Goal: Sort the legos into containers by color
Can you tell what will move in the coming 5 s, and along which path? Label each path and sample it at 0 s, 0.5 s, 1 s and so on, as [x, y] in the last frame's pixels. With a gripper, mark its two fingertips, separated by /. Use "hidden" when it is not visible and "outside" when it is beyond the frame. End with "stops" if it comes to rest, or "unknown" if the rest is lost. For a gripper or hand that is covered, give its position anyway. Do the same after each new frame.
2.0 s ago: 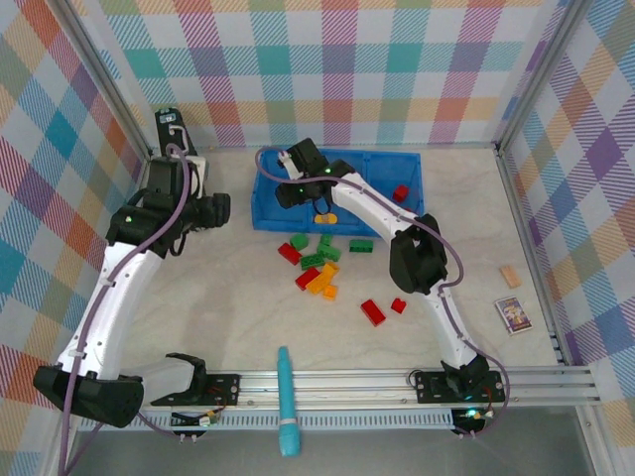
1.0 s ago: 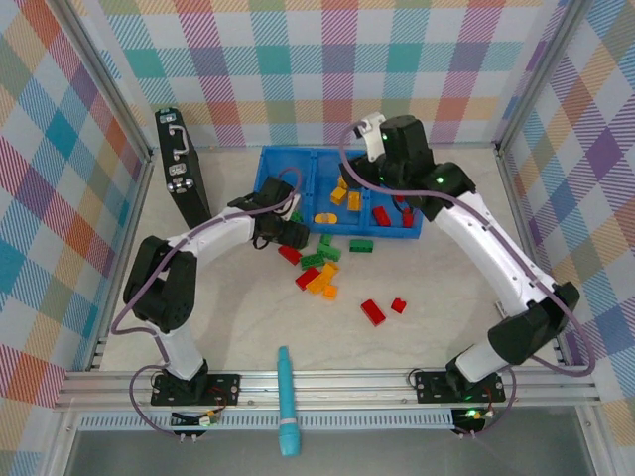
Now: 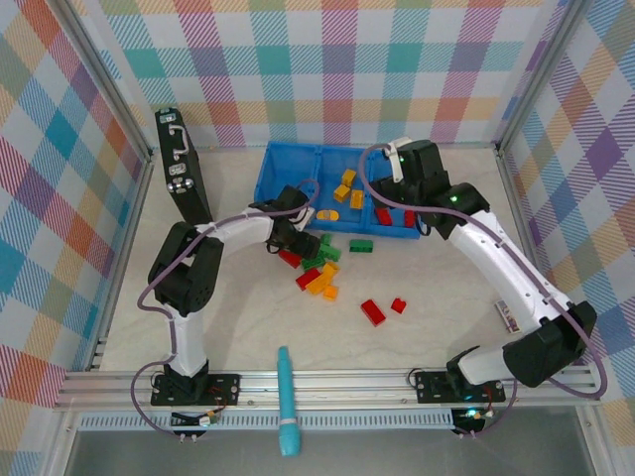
robot's left gripper: [289, 243]/[312, 251] [291, 241]/[313, 249] [296, 240]/[307, 245] [290, 232]/[299, 236] [284, 167]/[294, 169] [282, 172]/[292, 172] [265, 156]/[297, 157] [222, 88]/[264, 84] [232, 93]/[273, 96] [278, 201]/[311, 199] [303, 244]/[329, 239]
robot's right gripper: [379, 185]/[410, 174] [378, 188]/[410, 177] [378, 188]/[409, 177] [375, 205]/[405, 194] [358, 227]/[385, 218] [358, 232]/[385, 222] [360, 231]/[387, 220] [364, 218]/[396, 205] [367, 217]/[399, 203] [372, 216]/[407, 202] [374, 218]/[410, 208]

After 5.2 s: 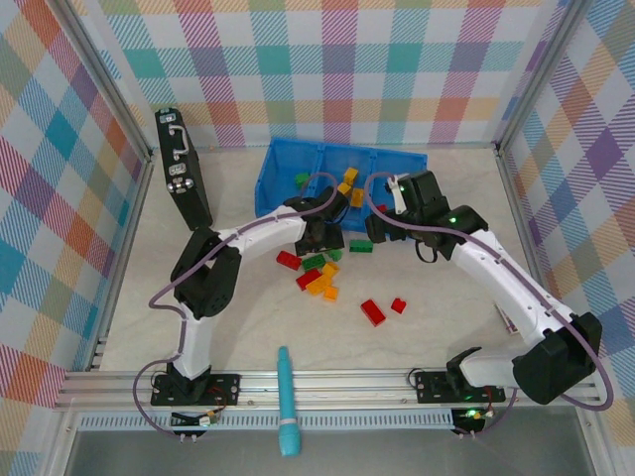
long green brick: [331, 251] [327, 250] [322, 249] [319, 248] hidden hidden hidden hidden [281, 202] stops
robot's left gripper: [309, 248]/[334, 244] [321, 251]/[340, 247] [325, 255]/[331, 254] [308, 207]/[315, 208] [277, 177]/[283, 177] [277, 179]/[294, 182] [273, 198]/[290, 210] [299, 242]/[311, 257] [309, 256]/[319, 270] [312, 256]/[321, 268] [312, 261]/[318, 268]
robot's right gripper: [374, 225]/[409, 215] [372, 225]/[406, 215] [370, 227]/[404, 217] [366, 230]/[398, 220] [362, 232]/[393, 225] [360, 235]/[391, 228] [363, 234]/[394, 226] [362, 228]/[394, 218] [363, 229]/[395, 219] [364, 232]/[396, 221] [365, 234]/[397, 223]

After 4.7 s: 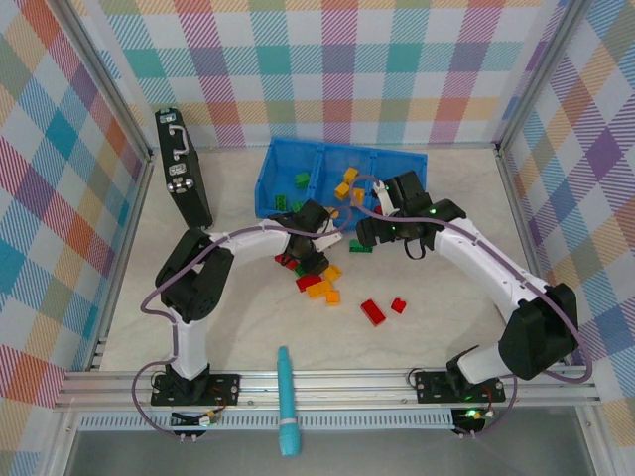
long green brick: [306, 268] [304, 267] [303, 267] hidden hidden [286, 182] [283, 179] stops
robot's left gripper: [313, 256]/[321, 267] [312, 261]/[317, 268] [313, 231]/[320, 238] [289, 173]/[298, 178] [289, 169]/[298, 172] [291, 161]/[306, 164] [289, 157]/[306, 160] [269, 152]/[287, 156] [254, 176]/[272, 178] [251, 198]/[270, 200] [255, 247]/[273, 250]
robot's right gripper: [364, 232]/[396, 222] [365, 234]/[397, 223] [369, 241]/[400, 230] [363, 245]/[397, 240] [355, 248]/[388, 248] [349, 247]/[382, 247] [348, 243]/[374, 243] [351, 246]/[371, 246] [341, 194]/[363, 189] [301, 177]/[319, 166] [289, 182]/[303, 168]

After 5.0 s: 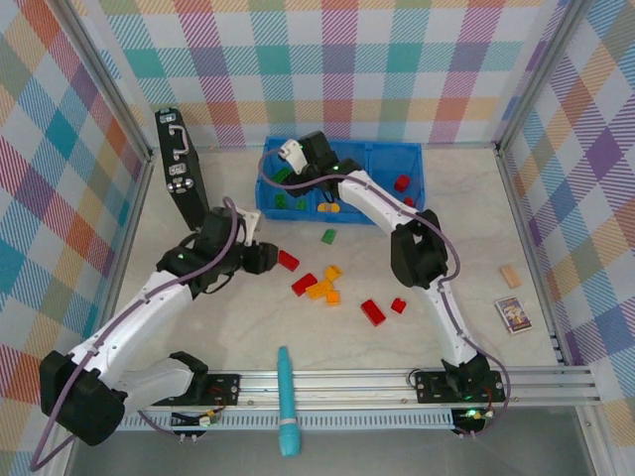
small green brick: [328, 236] [328, 236] [328, 236] hidden hidden hidden hidden hidden hidden hidden [303, 191]
robot's left gripper: [255, 248]/[273, 252] [283, 264]/[301, 269] [311, 245]/[329, 250] [322, 232]/[339, 239] [324, 233]/[336, 237] [325, 231]/[332, 233] [304, 197]/[312, 199] [283, 162]/[291, 164] [284, 173]/[291, 174] [281, 169]/[297, 173] [274, 148]/[293, 152]
robot's right gripper: [288, 182]/[302, 168] [285, 185]/[300, 165] [292, 164]/[313, 136] [338, 177]/[369, 153] [367, 207]/[402, 191] [362, 248]/[394, 237] [345, 269]/[373, 262] [324, 268]/[350, 264] [318, 260]/[344, 260] [321, 271]/[347, 273] [321, 269]/[345, 272]

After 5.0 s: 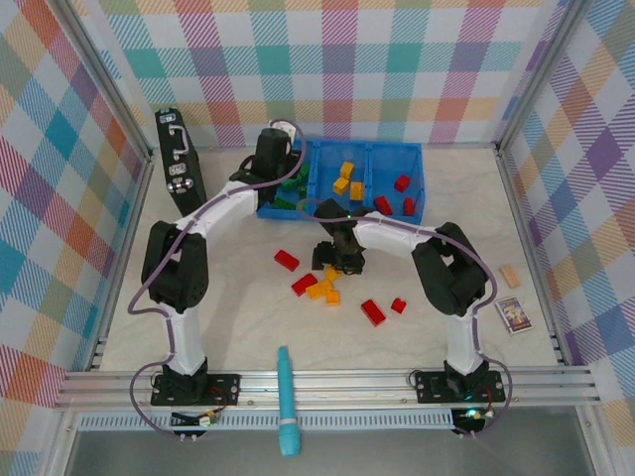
small yellow brick: [332, 273] [336, 275] hidden hidden hidden [331, 198] [331, 198] [331, 198] [331, 198] [331, 198] hidden
long yellow brick: [319, 289] [319, 289] [319, 289] [319, 289] [319, 289] hidden hidden hidden hidden [317, 294] [330, 244]
small yellow brick: [332, 297] [332, 297] [332, 297] [332, 297] [332, 297] [332, 297] [332, 297] [338, 302] [345, 309] stops
robot's left gripper: [274, 148]/[293, 152] [247, 146]/[270, 148] [262, 223]/[281, 229] [296, 282]/[313, 293] [311, 287]/[330, 296] [308, 286]/[330, 293] [304, 293]/[330, 293] [304, 292]/[329, 287] [306, 292]/[326, 287] [309, 292]/[319, 289] [341, 229]/[351, 226]
robot's right gripper: [320, 269]/[345, 272] [332, 272]/[346, 272] [341, 241]/[353, 239] [329, 189]/[340, 186] [329, 191]/[343, 185] [326, 188]/[347, 179] [327, 181]/[352, 171] [329, 175]/[355, 167] [330, 175]/[357, 166] [338, 172]/[365, 164] [351, 168]/[381, 160]

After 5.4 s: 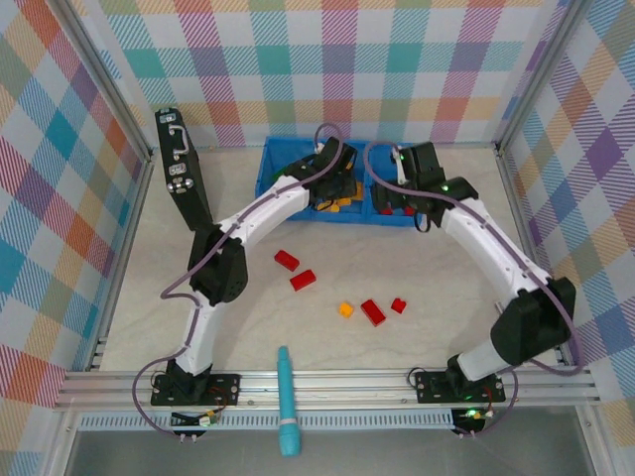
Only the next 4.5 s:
small yellow brick: [345, 309] [345, 309] [345, 309] hidden hidden [346, 306] hidden hidden hidden [328, 186]
robot's left gripper: [338, 187]/[347, 185] [339, 171]/[348, 169] [331, 167]/[352, 165] [294, 102]/[323, 102] [235, 138]/[270, 140] [214, 172]/[249, 176] [226, 219]/[256, 228] [227, 227]/[257, 238] [229, 228]/[259, 239] [233, 228]/[263, 239]
robot's right gripper: [381, 193]/[417, 187] [380, 269]/[412, 263] [357, 302]/[386, 291] [342, 316]/[364, 298] [337, 317]/[352, 303] [340, 310]/[345, 305] [332, 224]/[339, 219] [326, 180]/[333, 176] [331, 171]/[339, 166] [343, 186]/[357, 178]

